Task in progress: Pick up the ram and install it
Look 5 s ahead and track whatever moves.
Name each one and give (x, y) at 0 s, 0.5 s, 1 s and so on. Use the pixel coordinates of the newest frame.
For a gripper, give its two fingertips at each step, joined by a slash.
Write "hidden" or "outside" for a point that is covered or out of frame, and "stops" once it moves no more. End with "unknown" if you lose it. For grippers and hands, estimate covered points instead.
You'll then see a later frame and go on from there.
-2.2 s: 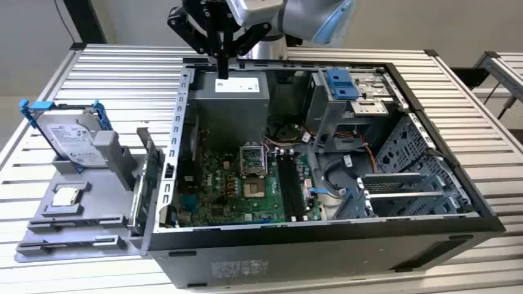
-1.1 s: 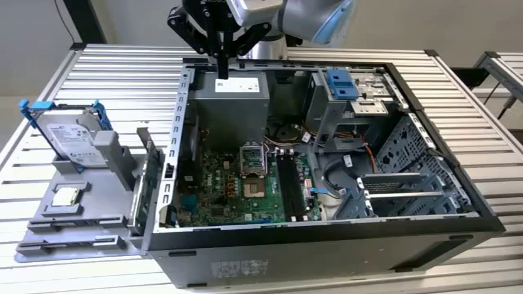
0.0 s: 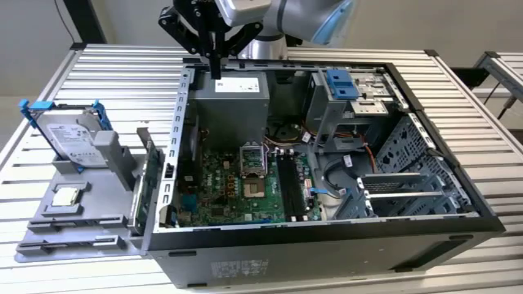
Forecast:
gripper: (216, 77)/(216, 77) (210, 77)/(210, 77) (202, 78)/(202, 78) (194, 78)/(194, 78) (187, 79)/(187, 79) (178, 79)/(178, 79) (165, 80)/(165, 80) (152, 81)/(152, 81) (136, 82)/(136, 82) (119, 83)/(119, 83) (103, 84)/(103, 84)

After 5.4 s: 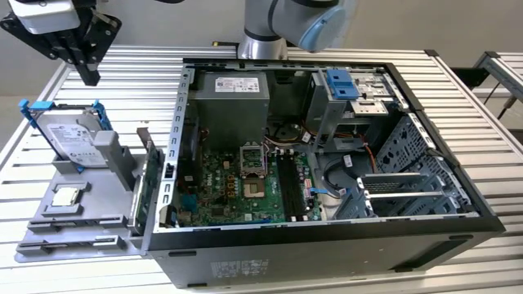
gripper: (90, 84)/(90, 84) (74, 85)/(74, 85) (58, 86)/(58, 86) (52, 87)/(52, 87) (49, 87)/(49, 87) (41, 88)/(41, 88) (40, 88)/(40, 88) (38, 91)/(38, 91) (34, 98)/(34, 98) (30, 104)/(30, 104) (26, 112)/(26, 112)

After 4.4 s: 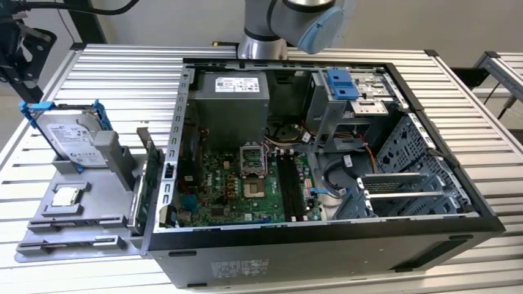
gripper: (31, 103)/(31, 103) (27, 111)/(27, 111) (23, 119)/(23, 119) (20, 128)/(20, 128) (17, 137)/(17, 137) (13, 145)/(13, 145) (13, 146)/(13, 146) (13, 146)/(13, 146) (11, 149)/(11, 149) (9, 153)/(9, 153) (8, 154)/(8, 154)

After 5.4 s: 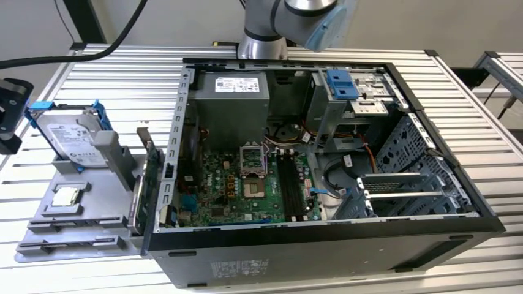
gripper: (8, 155)/(8, 155) (8, 155)/(8, 155) (6, 159)/(6, 159) (3, 163)/(3, 163) (1, 167)/(1, 167) stops

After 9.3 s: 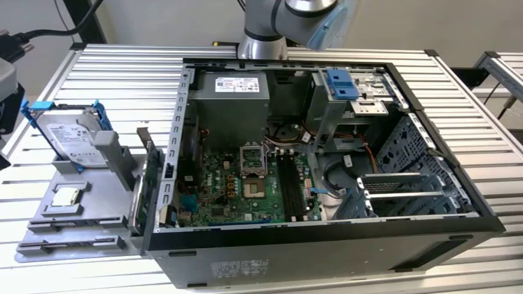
gripper: outside outside outside outside outside (1, 174)/(1, 174) (4, 176)/(4, 176) stops

